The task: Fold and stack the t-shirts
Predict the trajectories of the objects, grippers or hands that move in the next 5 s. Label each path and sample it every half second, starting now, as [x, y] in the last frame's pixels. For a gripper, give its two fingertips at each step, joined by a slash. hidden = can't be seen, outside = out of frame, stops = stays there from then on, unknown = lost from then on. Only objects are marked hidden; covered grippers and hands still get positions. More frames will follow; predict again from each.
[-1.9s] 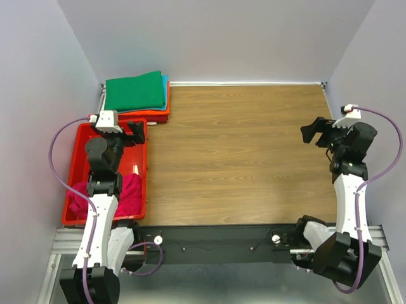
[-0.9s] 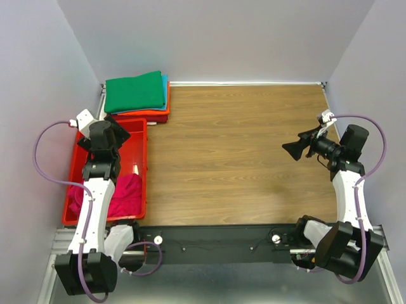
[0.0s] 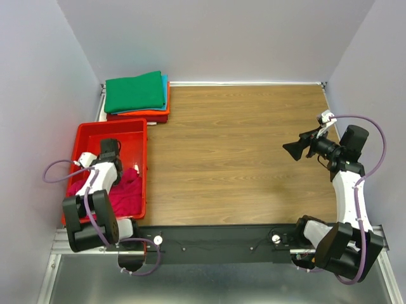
pink t-shirt: [107, 194] [135, 142] [190, 123] [240, 160] [225, 182] [225, 182] [225, 182] [225, 181] [224, 180] [222, 171] [220, 166]
robot's left gripper: [113, 181]/[113, 180] [107, 110]/[107, 110] [173, 82]/[173, 82] [220, 99]/[220, 99] [201, 117]/[216, 127] [238, 143]/[243, 161] [262, 154]/[264, 169] [258, 160]/[259, 167] [254, 148]/[254, 148] [231, 98]/[231, 98] [225, 99]/[225, 99]
robot's right gripper: [284, 144]/[299, 135] [284, 144]/[299, 135] [285, 144]/[300, 134] [289, 142]/[307, 134] [283, 152]/[297, 143] [272, 162]/[282, 152] [284, 153]/[299, 149] [285, 152]/[300, 148] [283, 152]/[298, 147] [257, 170]/[264, 159] [242, 191]/[246, 178]

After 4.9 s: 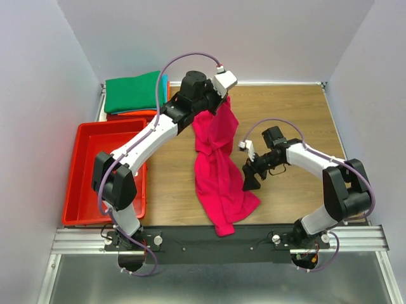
pink t-shirt: [221, 167] [219, 165] [219, 165] [219, 165] [220, 165] [233, 145] [221, 121] [228, 137] [247, 161] stops
robot's left gripper: [227, 99]/[227, 99] [215, 90]/[215, 90] [209, 88]/[209, 88] [209, 89]/[209, 89] [209, 90]/[209, 90] [202, 74]/[202, 74] [155, 43]/[155, 43] [156, 65]/[156, 65] [195, 86]/[204, 86] [183, 99]/[194, 101] [199, 161]/[206, 163]
robot's right gripper: [243, 189]/[246, 176] [242, 191]/[242, 172] [237, 226]/[227, 211] [233, 224]/[229, 217] [238, 196]/[238, 196] [277, 142]/[277, 142] [341, 81]/[341, 81] [373, 71]/[373, 71] [316, 111]/[316, 111] [303, 131]/[324, 123] [290, 172]/[304, 164]

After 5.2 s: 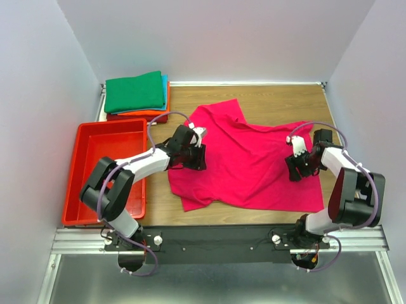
pink t-shirt: [245, 161] [251, 167] [249, 172] stops
robot's left gripper: [200, 166]/[206, 168] [204, 187]/[210, 188] [199, 155]/[208, 156] [202, 96]/[211, 99] [199, 96]/[206, 100] [199, 110]/[204, 112] [194, 127]/[194, 127] [185, 108]/[187, 108] [191, 110]/[195, 110] [190, 110]/[194, 110] [195, 111]/[197, 111]
robot's right gripper: [290, 179]/[300, 173] [306, 190]/[309, 188] [299, 162]/[312, 155] [283, 145]/[292, 140] stops

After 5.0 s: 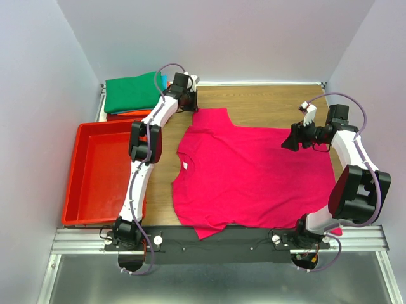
pink t-shirt: [249, 175] [246, 174] [237, 167] [237, 167] [237, 167] [237, 168] [237, 153] [239, 135] [240, 149] [239, 165] [232, 185]
robot's left gripper: [195, 111]/[197, 111] [187, 108]/[187, 108] [178, 97]/[178, 97] [181, 98]/[181, 98] [181, 98]/[181, 98] [181, 99]/[181, 99] [175, 82]/[175, 82] [150, 34]/[150, 34] [57, 34]/[57, 34] [130, 44]/[130, 44] [187, 94]/[187, 94]
robot's right gripper: [282, 145]/[291, 140] [287, 145]/[298, 141] [300, 124]/[311, 124] [289, 114]/[299, 114] [287, 115]/[290, 115] [292, 117]/[292, 117] [309, 109]/[309, 109] [357, 60]/[357, 60] outside [391, 61]/[391, 61] [306, 127]/[306, 127]

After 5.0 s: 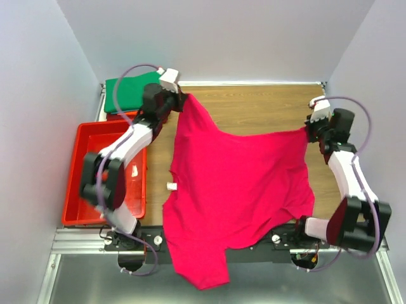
pink t-shirt: [232, 185] [232, 170] [231, 158] [231, 159] [231, 160] [231, 161] [231, 167] [231, 172] stops
robot's left gripper: [187, 94]/[187, 94] [190, 81]/[190, 81] [185, 78]/[185, 78] [183, 88]/[183, 88] [181, 94]/[181, 94] [178, 96]/[178, 96] [177, 113]/[177, 113] [176, 133]/[180, 134] [168, 119]/[180, 123] [183, 132]/[192, 134] [192, 142]/[199, 145]
robot's right gripper: [306, 128]/[306, 128] [304, 118]/[304, 118] [308, 112]/[308, 112] [311, 114]/[311, 114] [311, 119]/[311, 119] [314, 118]/[314, 118] [314, 124]/[314, 124] [309, 138]/[323, 136] [303, 145]/[320, 140] [295, 146]/[308, 144] [294, 146]/[307, 143]

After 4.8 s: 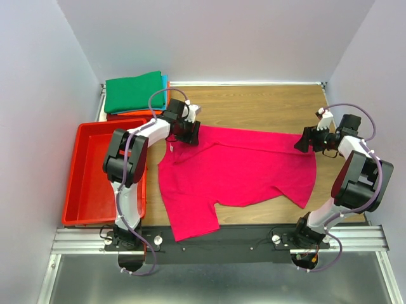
pink t-shirt: [231, 172] [231, 172] [231, 172] [231, 172] [231, 172] [238, 165] [244, 157] stops
robot's left gripper: [190, 140]/[198, 143] [195, 145]/[195, 145] [206, 163]/[211, 167] [184, 114]/[192, 117] [184, 131]/[191, 132] [186, 124]/[192, 125] [187, 101]/[194, 102] [173, 97]/[183, 100] [173, 121]/[182, 126] [175, 124]/[184, 129] [176, 125]/[184, 130]
robot's right gripper: [294, 146]/[307, 143] [294, 146]/[307, 143] [294, 146]/[307, 143] [301, 141]/[314, 141] [307, 140]/[312, 141] [310, 129]/[310, 129] [308, 107]/[308, 107] [301, 118]/[314, 118] [315, 148]/[330, 140] [323, 168]/[329, 160] [321, 166]/[325, 162]

